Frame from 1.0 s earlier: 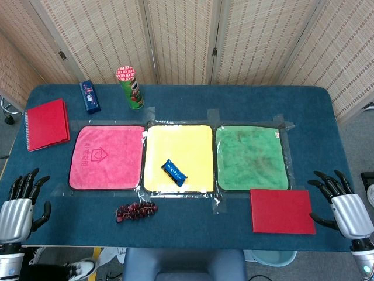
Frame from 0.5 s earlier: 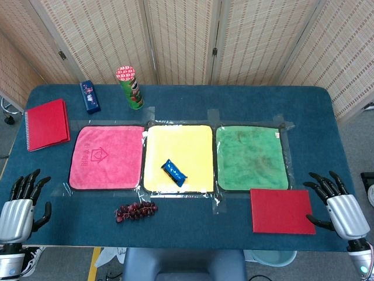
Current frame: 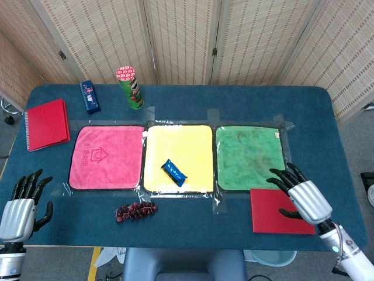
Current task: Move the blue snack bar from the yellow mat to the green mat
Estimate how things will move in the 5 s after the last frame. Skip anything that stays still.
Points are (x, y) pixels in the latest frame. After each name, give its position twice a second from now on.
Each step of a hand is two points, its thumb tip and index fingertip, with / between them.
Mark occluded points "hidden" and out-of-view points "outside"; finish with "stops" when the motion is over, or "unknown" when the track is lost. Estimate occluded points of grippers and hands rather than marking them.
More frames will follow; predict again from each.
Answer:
blue snack bar: (174, 173) (174, 173) (174, 173) (174, 173) (174, 173) (175, 173) hidden (204, 166) (200, 167) (203, 167) (217, 164)
left robot hand: (50, 203)/(52, 177) (45, 206)/(47, 180) (44, 207)/(45, 182) (42, 208)/(43, 183) (37, 210)/(39, 185) stops
right robot hand: (279, 210)/(266, 180) (235, 201)/(211, 180) (204, 192)/(185, 183) (186, 187)/(172, 183) (177, 185)/(164, 181) (175, 183)/(165, 178) (191, 183)/(178, 174) (209, 175)/(200, 166) (198, 184)/(182, 176) (203, 182)/(189, 173) (219, 176)/(209, 166)

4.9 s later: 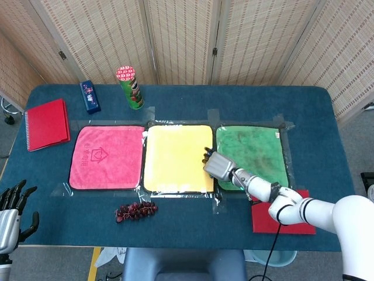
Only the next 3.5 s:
blue snack bar: (214, 164) (228, 163) (222, 164) (232, 163) (242, 163) (247, 162) stops
left robot hand: (36, 212)/(37, 187) (36, 211)/(37, 187) (33, 213)/(34, 189) (35, 212)/(37, 188) (38, 210)/(40, 186) (42, 207)/(44, 182) (45, 205)/(47, 180) (47, 205)/(48, 180)
right robot hand: (214, 178)/(204, 168) (238, 170)/(227, 159) (220, 175)/(208, 164) (233, 174)/(222, 164) (248, 174)/(238, 164) (274, 180)/(265, 156) (304, 198)/(299, 158) (318, 215)/(321, 173)

